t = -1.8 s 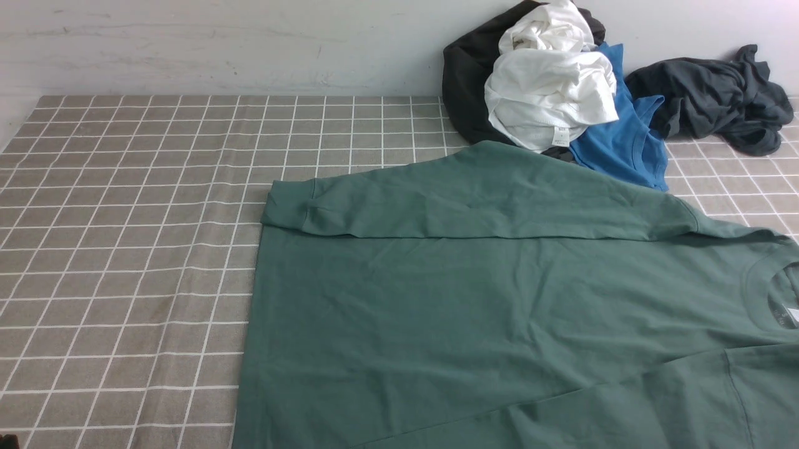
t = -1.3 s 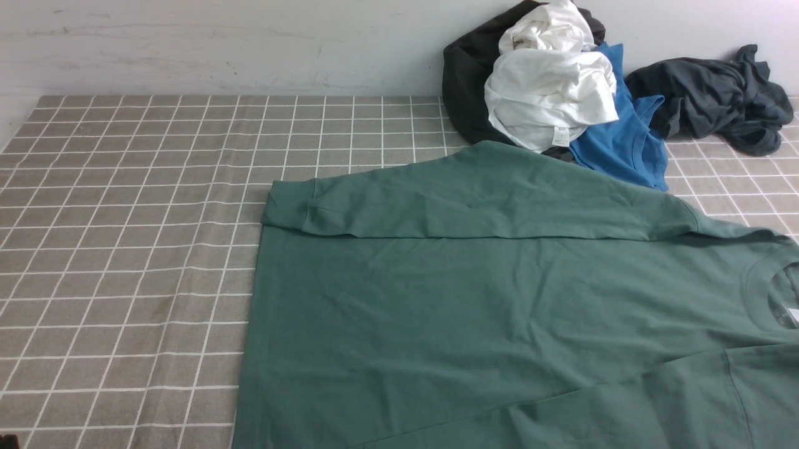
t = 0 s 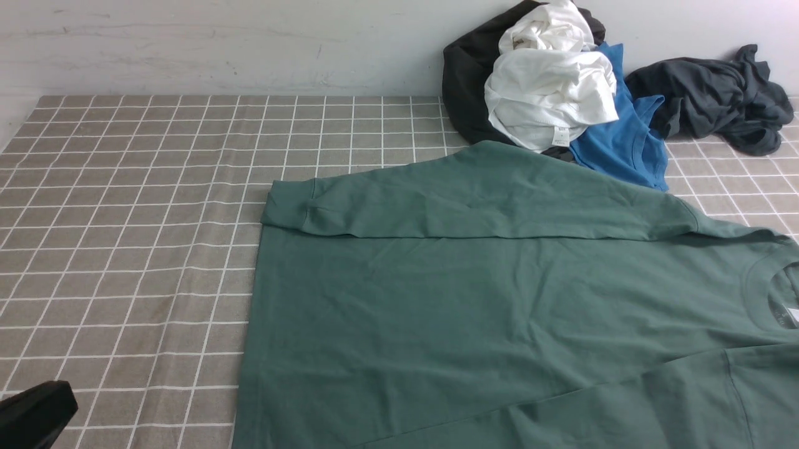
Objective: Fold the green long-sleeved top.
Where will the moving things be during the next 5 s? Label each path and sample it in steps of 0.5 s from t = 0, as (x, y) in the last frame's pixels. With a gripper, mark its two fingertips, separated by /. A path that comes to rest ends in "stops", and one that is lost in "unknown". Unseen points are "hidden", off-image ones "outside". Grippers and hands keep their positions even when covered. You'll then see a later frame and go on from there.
robot's left gripper: (60, 398)/(60, 398) outside outside outside (304, 313)/(304, 314) (315, 249)/(316, 250) (317, 274)/(318, 275) (318, 273)/(319, 274) (320, 271)/(320, 272) (322, 270)/(322, 271) (327, 273)/(328, 273)
robot's right gripper: outside (768, 341)/(768, 341) (732, 393)/(732, 393) (728, 375)/(728, 375) (736, 371)/(736, 371) (766, 366)/(766, 366) (724, 336)/(744, 332) (639, 350)/(678, 344) (669, 354)/(670, 353) (672, 361)/(676, 360) (648, 364)/(678, 359)

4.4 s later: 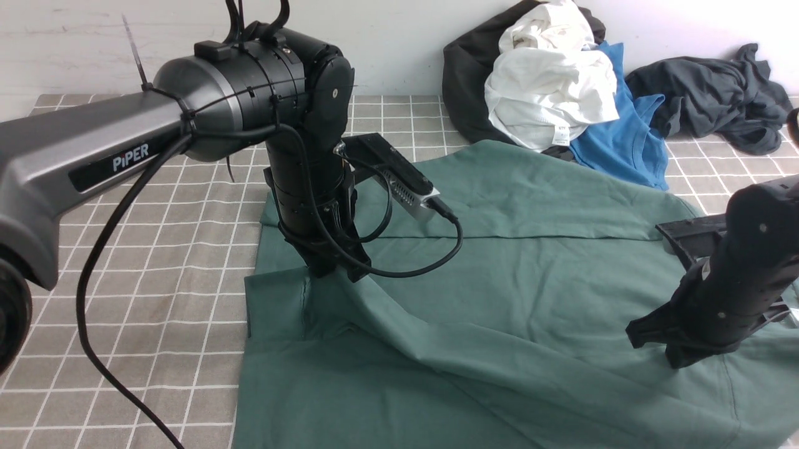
robot's left gripper: (321, 270)/(322, 271) (327, 273)/(328, 273) (327, 273)/(328, 273) (342, 237)/(344, 239) (300, 194)/(336, 219) (276, 206)/(314, 226) (300, 226)/(318, 234) (302, 176)/(303, 177) (269, 315)/(273, 316) (253, 400)/(295, 437) outside
robot's right gripper: (677, 359)/(677, 359) (646, 366)/(681, 360) (672, 355)/(673, 355) (771, 309)/(772, 309) (744, 298)/(776, 297) (748, 261)/(788, 259) (747, 258)/(787, 256) (746, 257)/(786, 255) (757, 246)/outside (710, 275)/(749, 266) (728, 327)/(765, 306)

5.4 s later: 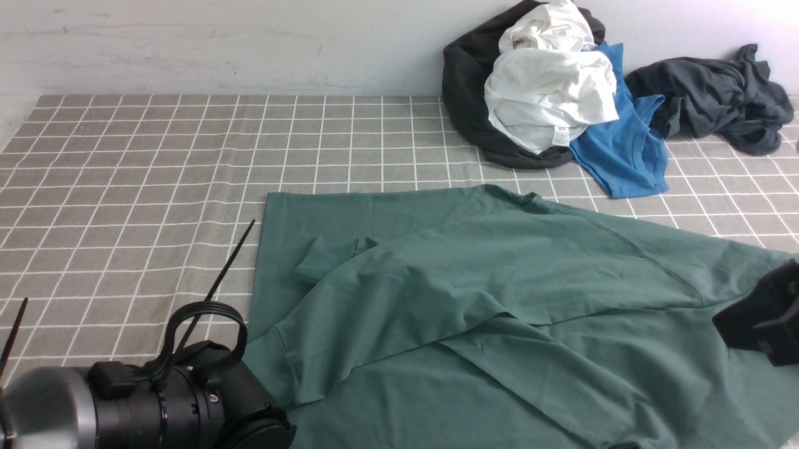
green long-sleeved top: (509, 329) (509, 329) (507, 329) (507, 329) (507, 329) (489, 343) (480, 342) (474, 337) (449, 303) (456, 292) (462, 280)
robot's left gripper: outside outside outside outside outside outside outside outside (185, 263)/(186, 263) (231, 168)/(232, 169) (212, 169)/(241, 181)
robot's right gripper: (728, 328)/(765, 306) (728, 328)/(765, 306) (727, 328)/(765, 306) (722, 331)/(759, 308) (721, 336)/(753, 308) outside outside outside (656, 250)/(656, 249) (606, 210)/(607, 209) (578, 186)/(604, 174)

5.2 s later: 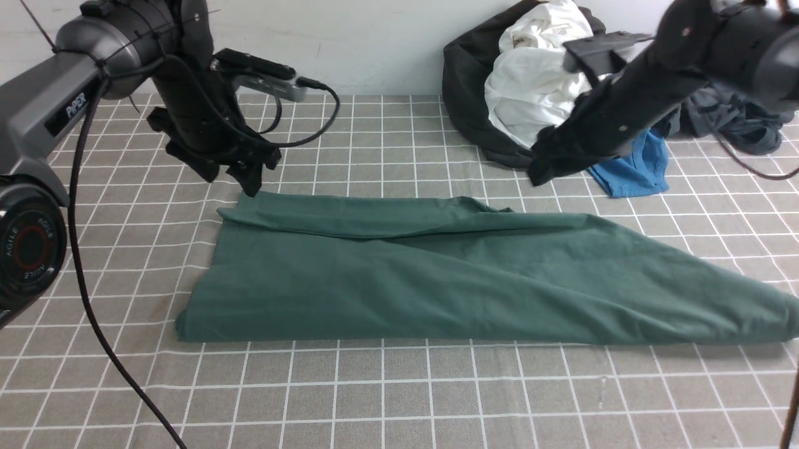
green long-sleeved top: (464, 276) (463, 274) (462, 273) (462, 273) (462, 273) (462, 273) (487, 277) (512, 280) stops
robot's left gripper: (220, 179)/(254, 191) (287, 202)/(288, 202) (290, 205)/(290, 205) (254, 312)/(254, 312) (254, 317)/(254, 317) (254, 315)/(254, 315) (240, 211)/(240, 211) (212, 189)/(212, 189) (208, 193)/(208, 193) (130, 307)/(130, 307) outside
robot's right gripper: (527, 182)/(559, 171) (454, 229)/(480, 218) (580, 159)/(611, 150) (730, 214)/(771, 211) (752, 315)/outside (748, 303)/(755, 302) outside (458, 163)/(463, 160) (413, 195)/(450, 168) (461, 298)/(500, 277) (479, 185)/(527, 158)

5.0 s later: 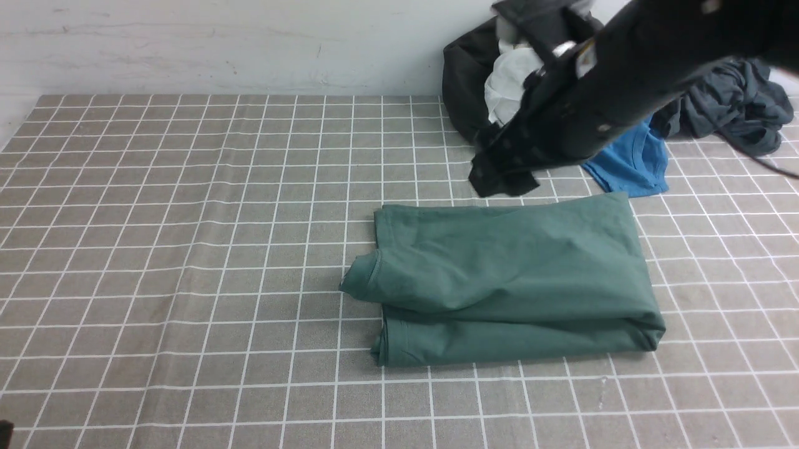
robot's right gripper: (479, 185)/(527, 158) (665, 187)/(712, 157) outside (796, 221)/(796, 221) outside outside outside stops

